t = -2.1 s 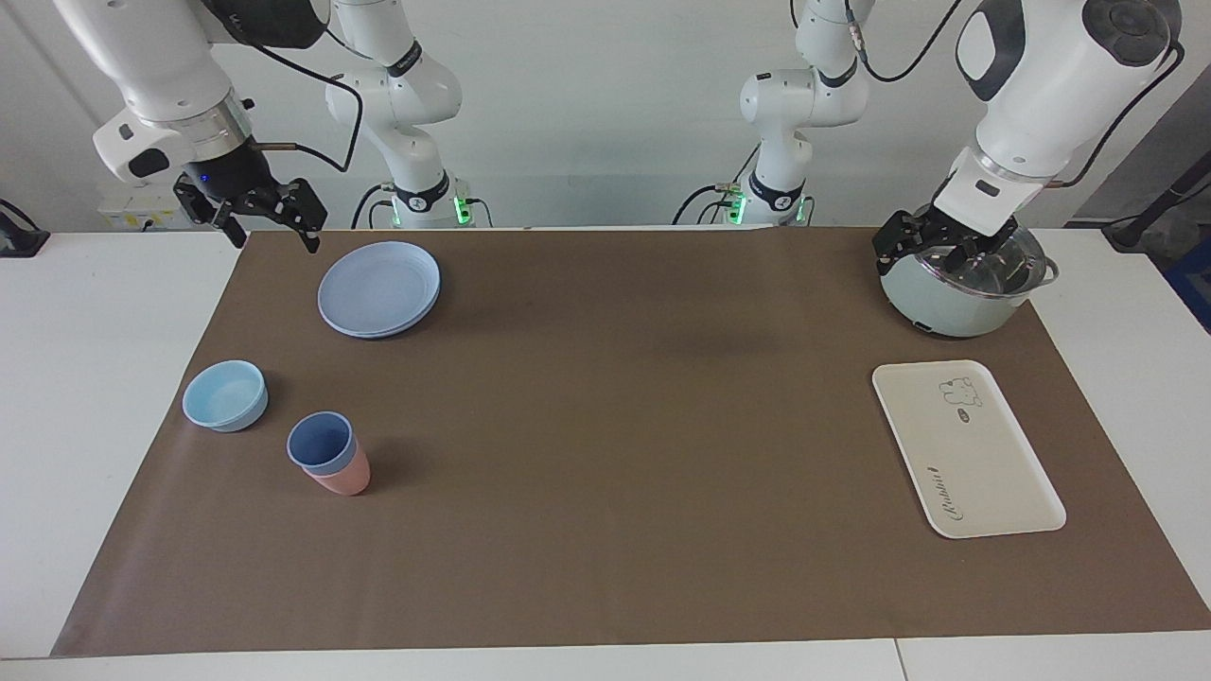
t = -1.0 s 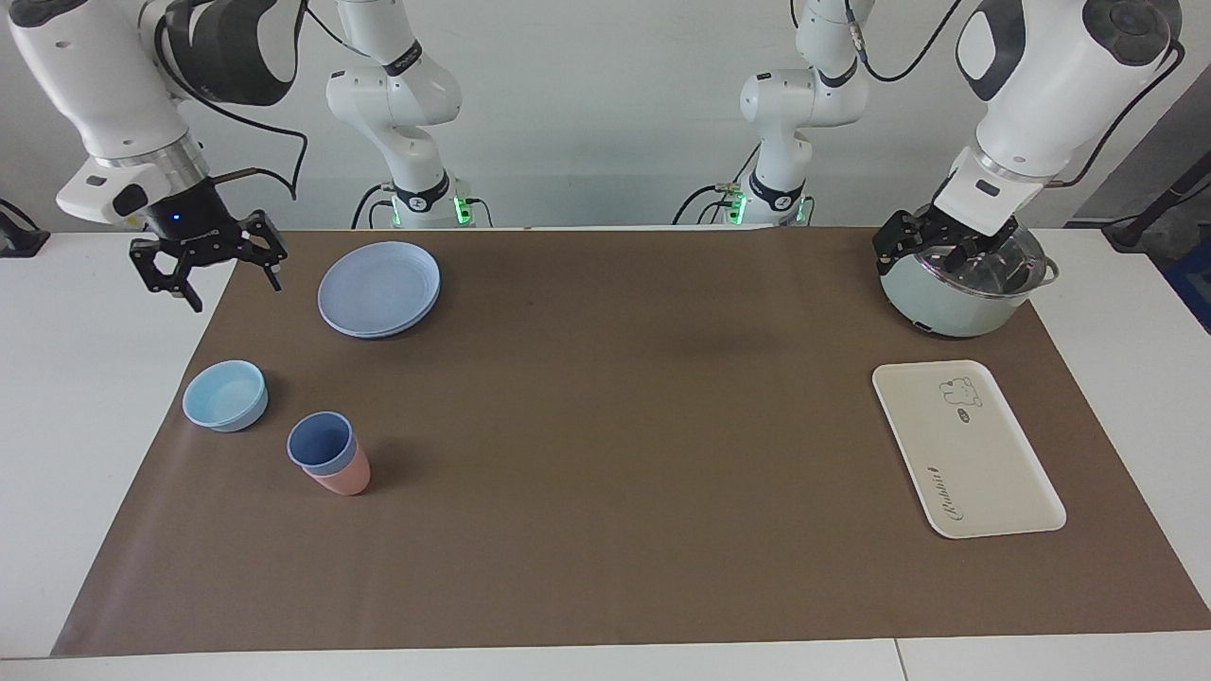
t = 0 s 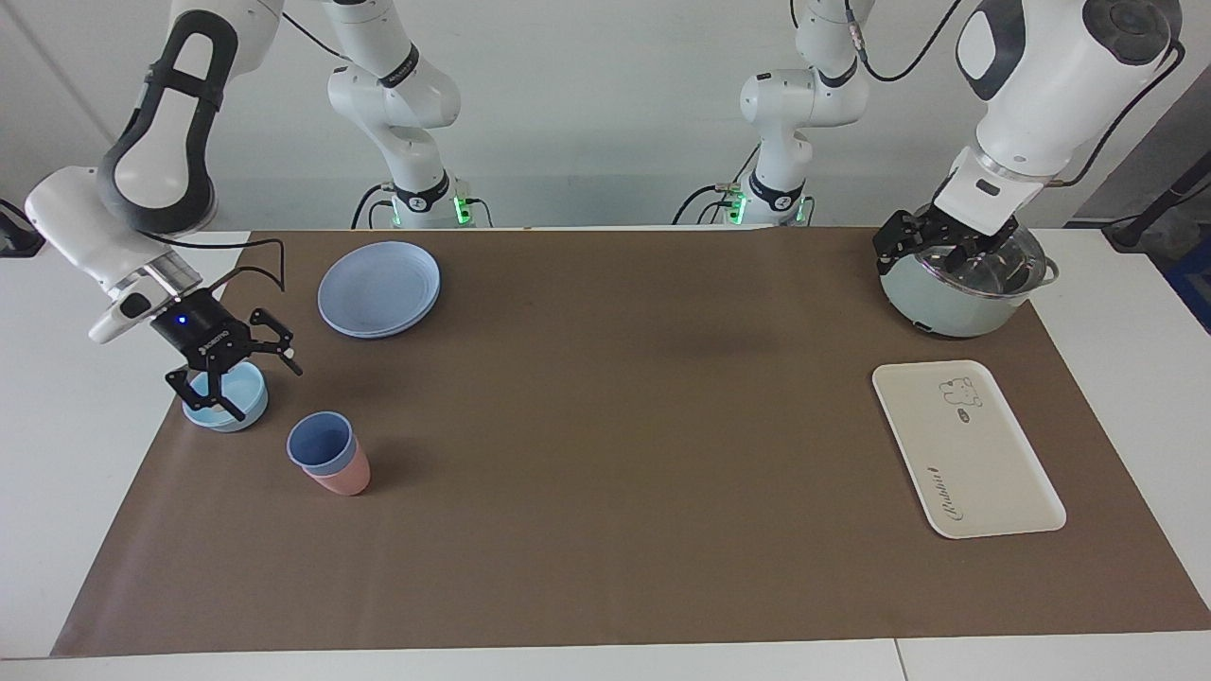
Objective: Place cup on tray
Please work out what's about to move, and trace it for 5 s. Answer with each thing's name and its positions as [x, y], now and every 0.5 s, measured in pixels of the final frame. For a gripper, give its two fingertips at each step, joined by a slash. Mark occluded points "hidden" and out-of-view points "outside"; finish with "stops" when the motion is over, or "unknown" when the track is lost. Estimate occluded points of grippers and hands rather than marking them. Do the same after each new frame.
blue cup: [327, 450] [328, 451] [331, 455] [336, 457] [337, 454] [335, 450] [333, 393] [400, 343] [490, 330] [545, 332] [549, 331]
pink cup: [335, 462] [335, 463] [338, 466] [345, 467] [344, 464] [339, 462] [331, 398] [386, 345] [470, 333] [521, 334] [524, 333]
robot's left gripper: [886, 268]/[948, 266] [912, 289]/[978, 286] [909, 293]/[974, 289] [906, 291]/[974, 293] [904, 289]/[972, 293] [904, 289]/[971, 292] [903, 288]/[970, 292] [875, 284]/[942, 289] [812, 286]/[867, 294] [731, 327]/[765, 332] [635, 354]/[662, 357]
robot's right gripper: [245, 417]/[299, 376] [267, 449]/[317, 406] [295, 478]/[345, 436] [319, 483]/[367, 440] [329, 485]/[373, 447] [320, 484]/[368, 446] [304, 426]/[354, 386] [370, 371]/[416, 331] [472, 341]/[510, 302] [521, 358]/[556, 322] [527, 354]/[561, 318]

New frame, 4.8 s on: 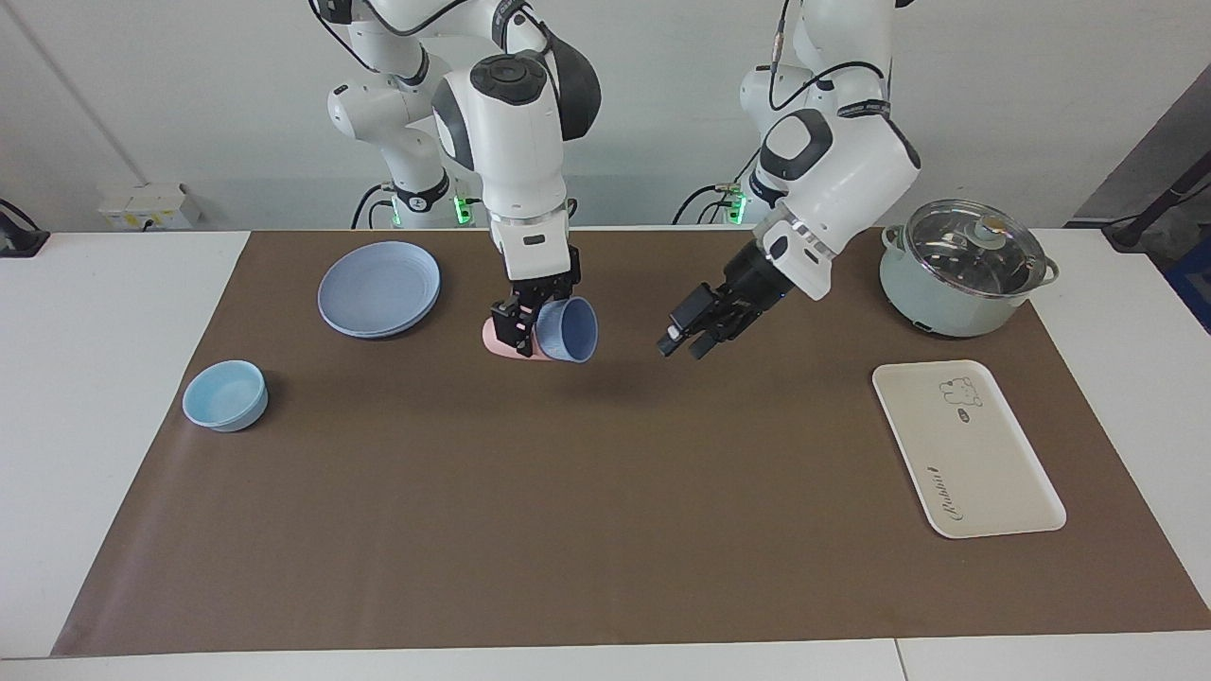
blue cup: [549, 331] [549, 331] [550, 334] [553, 334] [576, 326] [643, 333] [792, 363] [952, 378] [990, 403] [982, 426] [980, 432]
pink cup: [524, 333] [524, 333] [525, 337] [530, 340] [540, 342] [548, 343] [502, 361] [377, 416] [348, 462] [349, 480] [350, 476]
robot's left gripper: [664, 351]/[693, 354] [599, 339]/[626, 343] [573, 327]/[596, 332] [586, 335]/[590, 336] [602, 333]/[605, 334] [661, 319]/[665, 320] [857, 369]/[860, 368] [1014, 373]/[1018, 373] [1035, 393]/[1039, 392] [1009, 417]/[1013, 416] [1012, 422]/[1025, 418]
robot's right gripper: [527, 354]/[561, 318] [527, 354]/[561, 318] [525, 358]/[560, 322] [528, 361]/[563, 325] [542, 363]/[578, 324] [543, 364]/[579, 325] [511, 370]/[552, 326] [358, 431]/[407, 381] [312, 506]/[362, 461] [331, 501]/[374, 459] [332, 496]/[374, 455]

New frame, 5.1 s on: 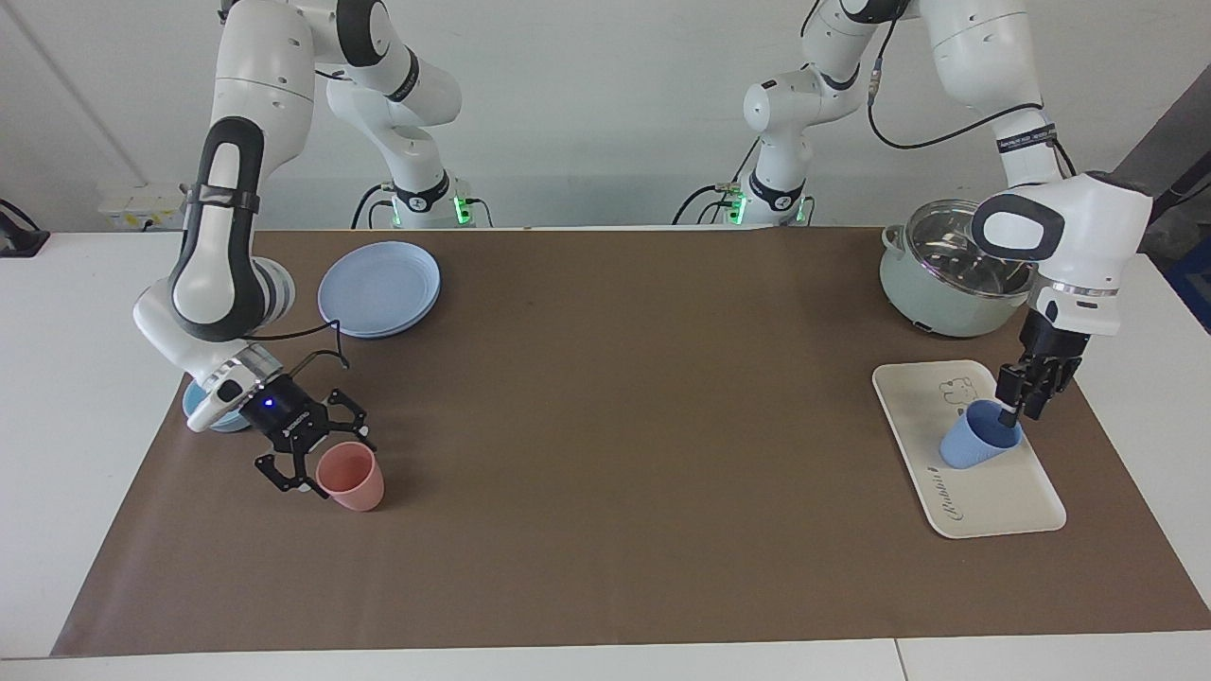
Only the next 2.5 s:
robot's left gripper: [1011, 423]/[1034, 416] [1018, 368]/[1059, 367] [955, 300]/[1022, 306] [941, 262]/[1014, 265] [924, 281]/[993, 284] [925, 275]/[992, 276]
robot's right gripper: [331, 496]/[374, 454] [296, 472]/[352, 424] [243, 403]/[305, 359] [229, 318]/[305, 294] [211, 239]/[287, 237] [223, 228]/[295, 228]

